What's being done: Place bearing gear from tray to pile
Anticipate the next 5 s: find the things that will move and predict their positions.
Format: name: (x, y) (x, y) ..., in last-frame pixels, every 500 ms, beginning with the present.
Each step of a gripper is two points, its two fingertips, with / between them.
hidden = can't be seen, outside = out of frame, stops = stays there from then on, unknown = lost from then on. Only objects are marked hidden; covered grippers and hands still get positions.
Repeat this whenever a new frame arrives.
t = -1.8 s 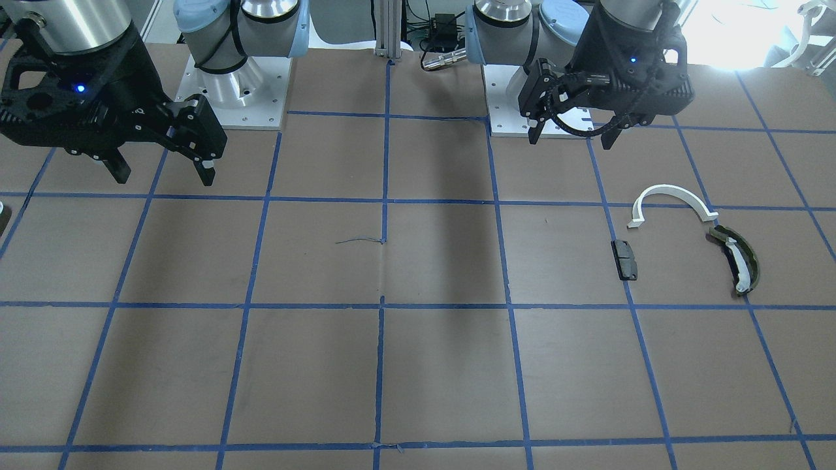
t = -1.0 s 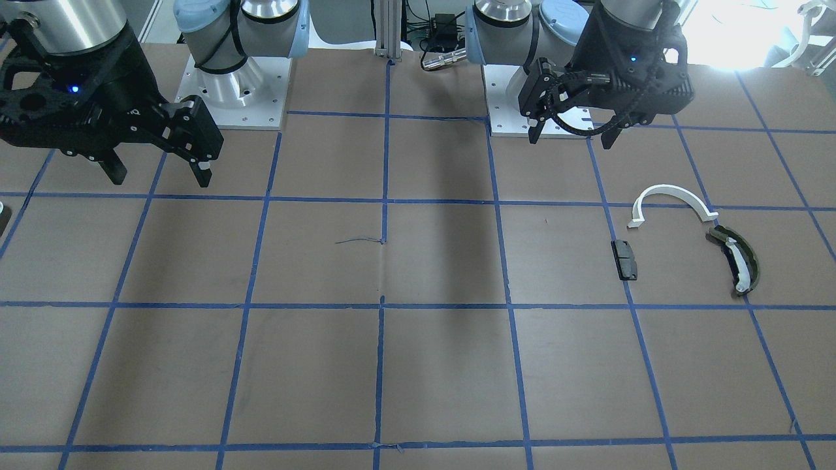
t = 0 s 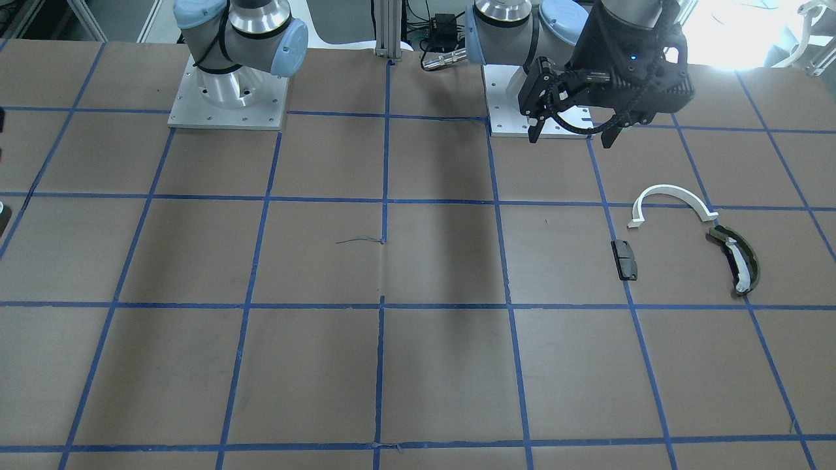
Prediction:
robot's right gripper: outside outside outside outside outside outside outside outside outside outside (0, 183)/outside

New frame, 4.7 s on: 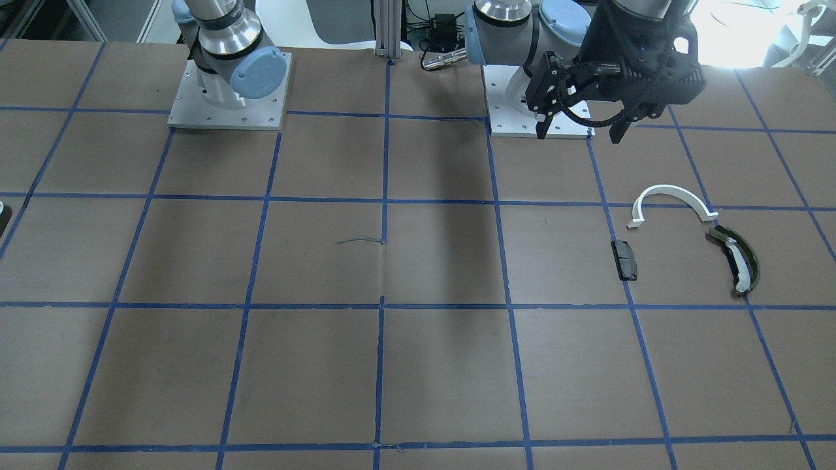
robot's left gripper: (610, 140)/(543, 136) (613, 138)/(546, 133) (614, 137)/(547, 133) (624, 137)/(556, 134) (635, 137)/(568, 136) (648, 139)/(582, 139) (635, 157)/(570, 157) (540, 205)/(480, 200) (477, 230)/(422, 226) (444, 247)/(393, 246) (431, 264)/(383, 262)
robot's right gripper: outside (69, 179)/(51, 181) (272, 203)/(257, 203) (390, 253)/(376, 254) (413, 275)/(400, 278) (381, 254)/(335, 266) (232, 194)/(169, 203) (73, 167)/(8, 189) outside outside outside

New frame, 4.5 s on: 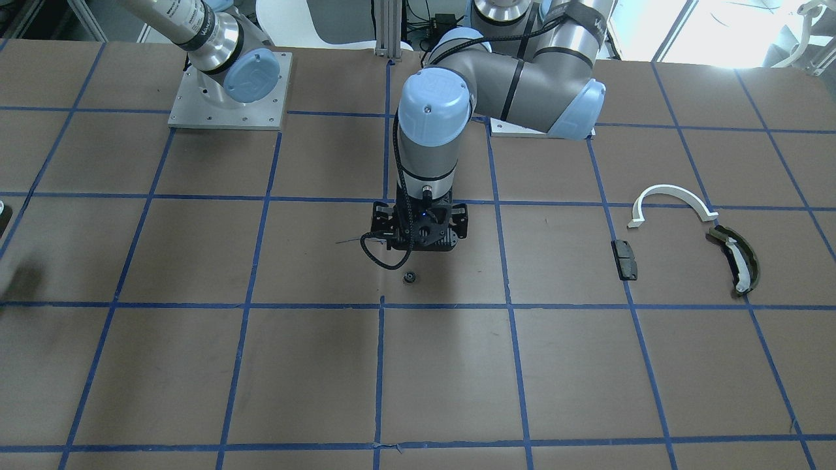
robot's left gripper: (442, 249)/(391, 248) (431, 265)/(384, 263) (426, 275)/(386, 274) (421, 280)/(390, 280) (416, 283)/(396, 283) (412, 280)/(400, 280) (450, 285)/(438, 284) (573, 293)/(560, 291) (673, 283)/(661, 280) (687, 280)/(675, 277) (688, 278)/(666, 272)
robot's right gripper: outside outside outside outside outside outside outside (164, 208)/(148, 219) (360, 283)/(346, 291) (398, 299)/(386, 306) (400, 292)/(373, 306)

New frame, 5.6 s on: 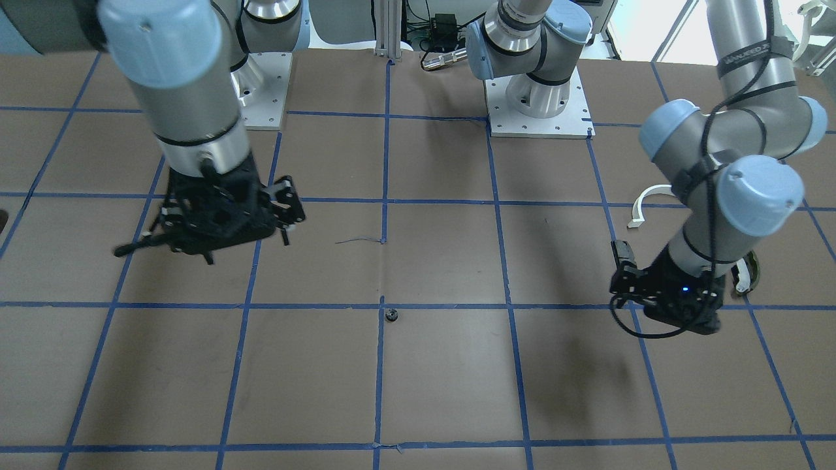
robot's left gripper: (671, 320)/(625, 306) (535, 316)/(484, 308) (432, 304)/(383, 300) (410, 309)/(363, 307) (397, 312)/(376, 311) (396, 316)/(376, 315) (402, 318)/(384, 317) (403, 318)/(390, 317) (521, 323)/(508, 321) (653, 311)/(640, 308) (705, 301)/(693, 298)
robot's right gripper: (286, 244)/(219, 261) (193, 201)/(117, 207) (198, 198)/(124, 202) (202, 200)/(135, 192) (203, 202)/(132, 196) (214, 199)/(144, 196) (223, 197)/(151, 199) stops

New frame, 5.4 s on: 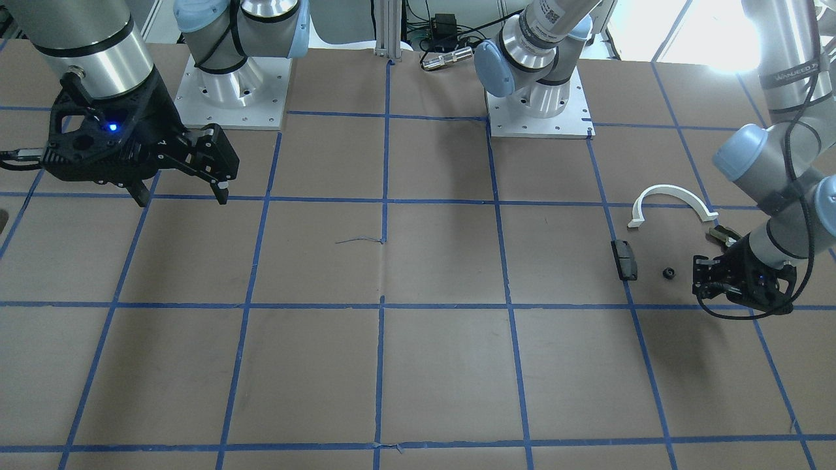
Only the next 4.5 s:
robot's left gripper: (706, 298)/(694, 295) (695, 283)/(684, 280) (684, 273)/(673, 270) (701, 270)/(665, 260) (706, 258)/(665, 245) (683, 266)/(631, 252) (628, 233)/(570, 223) (591, 196)/(528, 189) (566, 185)/(504, 176) (587, 182)/(524, 175)

